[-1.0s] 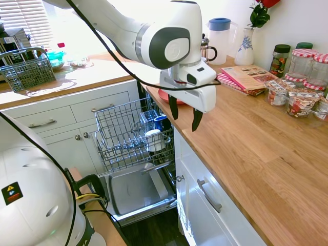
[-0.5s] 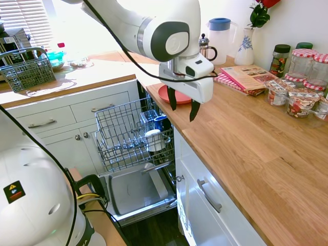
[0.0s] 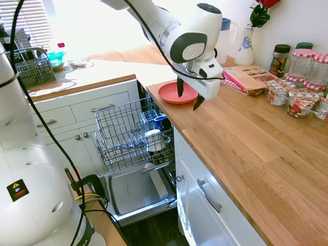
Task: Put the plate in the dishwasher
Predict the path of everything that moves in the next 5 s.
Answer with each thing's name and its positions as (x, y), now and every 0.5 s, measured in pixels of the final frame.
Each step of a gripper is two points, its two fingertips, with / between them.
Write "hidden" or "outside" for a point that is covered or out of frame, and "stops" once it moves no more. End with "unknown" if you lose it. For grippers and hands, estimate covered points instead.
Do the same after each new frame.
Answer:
red plate: (178, 92) (178, 92) (178, 92) (177, 92) (175, 91) (169, 89) (156, 71) (121, 84) (113, 104) (118, 112) (117, 116)
robot gripper: (180, 97)/(194, 110) (180, 93)/(193, 106) (178, 92)/(191, 105) (182, 95)/(191, 103) (184, 98)/(189, 101) (183, 94)/(184, 96) (169, 67)/(171, 71) (129, 75)/(131, 76) (115, 91)/(116, 91) (115, 97)/(117, 97) (114, 102)/(116, 102)

